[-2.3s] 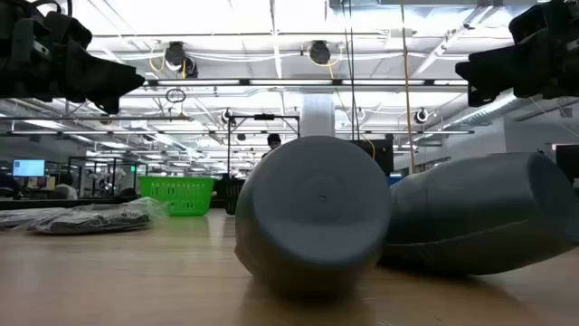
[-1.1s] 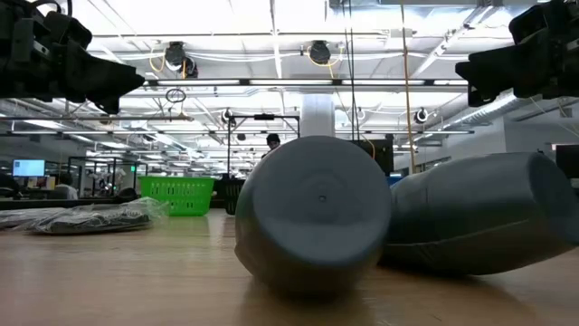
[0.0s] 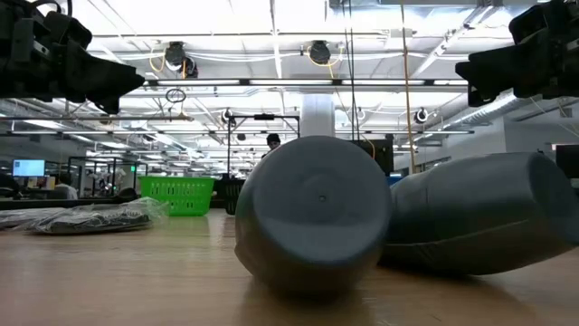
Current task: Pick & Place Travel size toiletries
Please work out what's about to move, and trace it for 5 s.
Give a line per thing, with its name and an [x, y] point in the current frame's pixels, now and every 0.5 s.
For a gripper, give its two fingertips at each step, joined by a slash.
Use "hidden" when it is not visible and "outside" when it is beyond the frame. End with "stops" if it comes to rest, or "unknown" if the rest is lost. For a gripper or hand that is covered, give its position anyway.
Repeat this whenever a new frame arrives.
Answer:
robot's right gripper: [471, 79]/[460, 86] [471, 79]/[460, 86] [473, 58]/[462, 71] [473, 52]/[462, 67] outside/[473, 6] outside [495, 136]/[506, 152] [523, 192]/[537, 192] [531, 204]/[540, 202] [522, 165]/[523, 166] [445, 106]/[446, 107]

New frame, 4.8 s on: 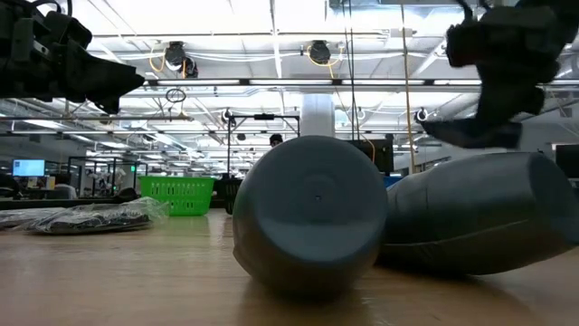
dark toiletry packet: [472, 134] [462, 123] [446, 116] [430, 110] [412, 88] [404, 46] [428, 86] hidden hidden hidden hidden
robot's right gripper: [473, 123]/[475, 126] [466, 121]/[468, 121] [470, 140]/[471, 139] [446, 132]/[448, 132] [414, 89]/[414, 91] [416, 43]/[415, 46] [421, 89]/[422, 90] [463, 149]/[465, 149] [476, 167]/[480, 168] [464, 162]/[475, 164] [415, 96]/[417, 105]

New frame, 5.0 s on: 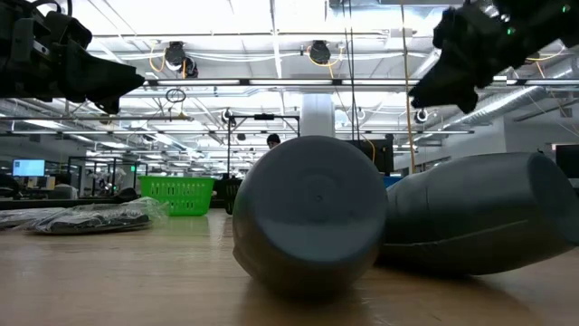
dark toiletry packet: hidden hidden hidden hidden hidden hidden hidden hidden hidden [497, 137] [438, 104]
robot's right gripper: [416, 92]/[417, 101] [433, 73]/[434, 80] [496, 107]/[496, 107] [570, 179]/[575, 183] outside [512, 173]/[543, 186] [561, 237]/[577, 240] outside [565, 238]/[560, 238] [457, 114]/[457, 118] [429, 106]/[431, 108]

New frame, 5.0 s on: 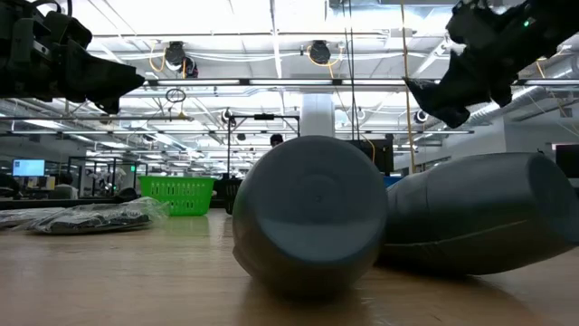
dark toiletry packet: [437, 102] [458, 132] hidden hidden hidden hidden hidden hidden hidden hidden hidden
robot's left gripper: [145, 79]/[138, 72] [145, 79]/[138, 72] [145, 79]/[138, 72] [145, 79]/[138, 72] [145, 79]/[138, 72] [145, 79]/[138, 72] [145, 70]/[138, 61] [145, 82]/[138, 72] [146, 83]/[139, 72] [148, 86]/[142, 75] [141, 45]/[140, 44]
robot's right gripper: [429, 104]/[430, 106] [462, 139]/[465, 140] [467, 169]/[470, 170] [460, 169]/[470, 171] [404, 80]/[406, 91] outside outside outside outside outside/[528, 0] outside

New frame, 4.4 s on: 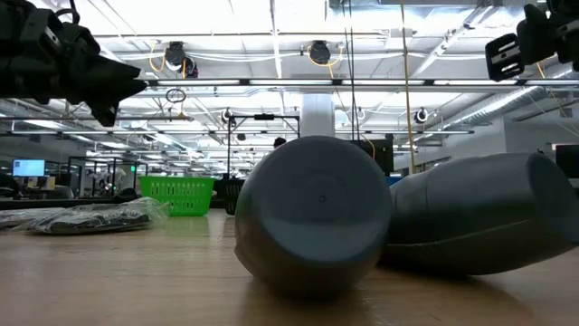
clear bag with dark contents: [97, 217] [97, 217] [97, 217] [97, 217] [97, 217] [102, 217] [118, 218] [125, 218] stops
robot's left gripper: [148, 84]/[142, 73] [142, 57]/[140, 51] [23, 111]/[23, 111] outside outside outside [12, 155]/[12, 155] [1, 143]/[26, 146] outside/[12, 190] outside/[28, 210] outside/[21, 230]
robot's right gripper: outside/[528, 2] outside outside outside/[517, 7] outside/[513, 12] stops

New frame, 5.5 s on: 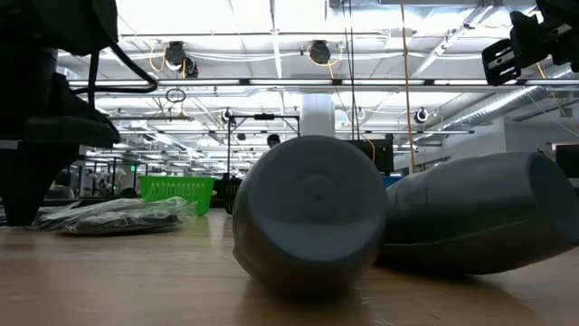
clear-wrapped toiletry packet: [24, 216] [24, 210] [24, 204] [91, 149] [159, 95] [177, 119] [184, 158] hidden hidden hidden hidden
robot's left gripper: outside/[16, 234] outside outside [13, 174]/[13, 174] [162, 88]/[162, 89] [196, 121]/[196, 121] [187, 155]/[187, 155] [180, 159]/[192, 155] [206, 109]/[220, 90] [120, 113]/[135, 88] [96, 195]/[110, 192]
robot's right gripper: outside/[513, 12] outside/[508, 15] [524, 2]/[504, 17] [524, 2]/[504, 17] [524, 2]/[504, 17] outside/[504, 7] outside/[504, 8] stops

